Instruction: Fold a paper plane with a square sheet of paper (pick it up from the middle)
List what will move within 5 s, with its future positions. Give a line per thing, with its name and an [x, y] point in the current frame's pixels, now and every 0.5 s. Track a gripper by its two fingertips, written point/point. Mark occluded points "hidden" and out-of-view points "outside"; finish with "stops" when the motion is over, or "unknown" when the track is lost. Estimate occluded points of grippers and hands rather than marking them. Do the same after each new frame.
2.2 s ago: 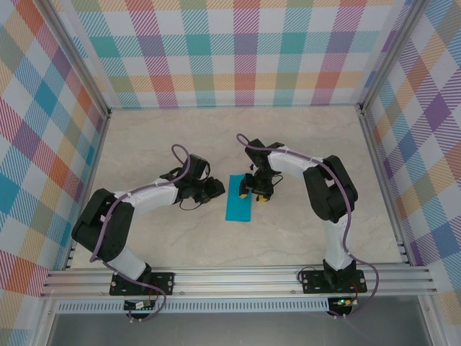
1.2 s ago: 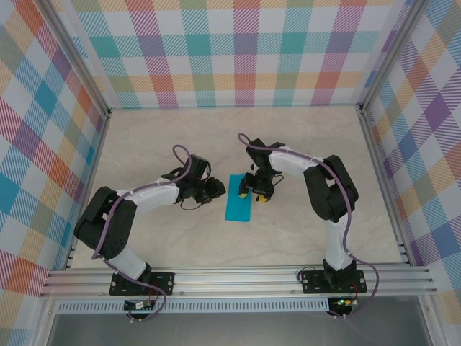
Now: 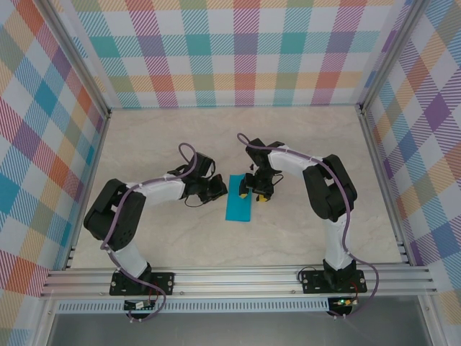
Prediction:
robot's right gripper: [244, 198]/[257, 201] [244, 198]/[257, 201] [243, 198]/[257, 201] [251, 190]/[260, 194] [245, 195]/[246, 195] [248, 201]/[249, 201] [248, 202]/[249, 203] [249, 207]/[249, 207] [247, 206]/[247, 206] [249, 212]/[249, 212] [247, 217]/[247, 217]

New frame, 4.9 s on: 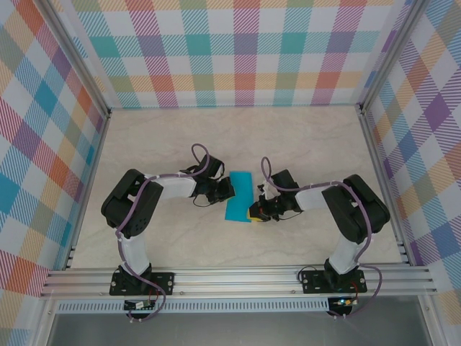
robot's right gripper: [247, 217]/[247, 217] [247, 217]/[247, 217] [248, 220]/[248, 220] [246, 194]/[246, 194] [249, 199]/[249, 199] [248, 193]/[248, 193] [249, 192]/[249, 192] [248, 189]/[248, 189] [248, 180]/[248, 180] [249, 184]/[249, 184] [250, 179]/[250, 179]

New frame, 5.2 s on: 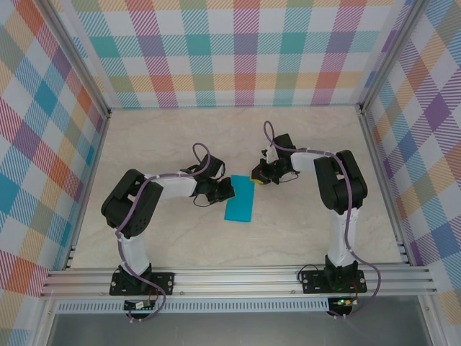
robot's right gripper: [251, 180]/[251, 180] [250, 174]/[250, 174] [251, 177]/[251, 177] [252, 176]/[252, 176] [255, 178]/[255, 178] [250, 206]/[250, 206] [249, 214]/[249, 214] [248, 215]/[248, 215] [248, 222]/[248, 222] [243, 213]/[243, 213] [247, 221]/[247, 221]

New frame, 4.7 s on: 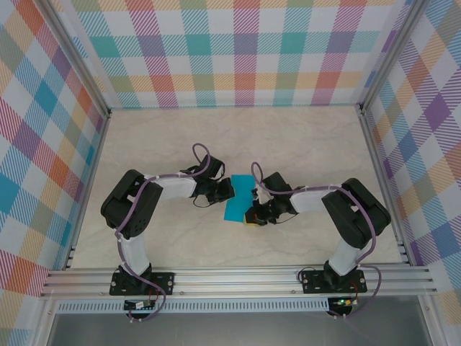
robot's left gripper: [233, 197]/[233, 197] [233, 197]/[233, 197] [233, 197]/[233, 197] [233, 197]/[233, 197] [232, 197]/[232, 197] [232, 197]/[232, 197] [232, 203]/[235, 202] [221, 205]/[231, 200] [223, 200]/[233, 193] stops
robot's right gripper: [245, 222]/[245, 222] [248, 207]/[248, 207] [249, 190]/[249, 190] [247, 176]/[247, 176] [248, 180]/[248, 180] [247, 177]/[247, 177] [248, 174]/[249, 175] [248, 196]/[253, 198] [244, 197]/[250, 200] [245, 200]/[251, 204] [247, 201]/[252, 204]

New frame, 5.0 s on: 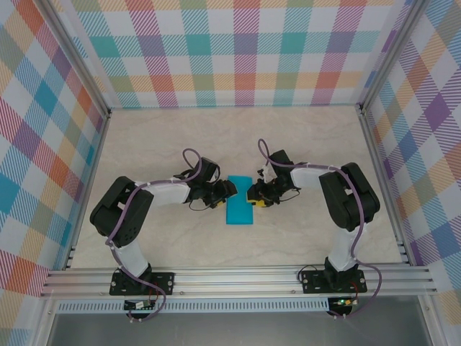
robot's left gripper: [226, 201]/[236, 194] [229, 202]/[238, 196] [232, 199]/[237, 196] [234, 195]/[237, 193] [235, 194]/[237, 192] [235, 194]/[237, 192] [235, 194]/[237, 192] [232, 194]/[238, 191] [215, 195]/[226, 188] [210, 197]/[220, 192] [210, 201]/[219, 196]
robot's right gripper: [247, 201]/[252, 204] [247, 201]/[252, 204] [247, 201]/[254, 204] [247, 207]/[257, 206] [234, 223]/[245, 215] [230, 225]/[241, 217] [234, 218]/[240, 213] [236, 215]/[236, 215] [240, 213]/[240, 213] [245, 208]/[245, 208] [250, 204]/[250, 204]

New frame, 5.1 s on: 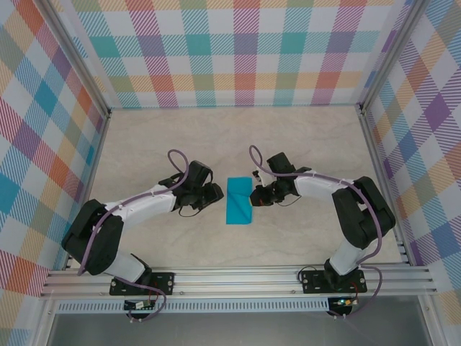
robot's left gripper: [212, 201]/[220, 196] [217, 203]/[225, 199] [218, 203]/[225, 199] [224, 201]/[229, 199] [232, 202]/[237, 199] [238, 201]/[242, 198] [240, 195]/[245, 192] [240, 199]/[244, 196] stops

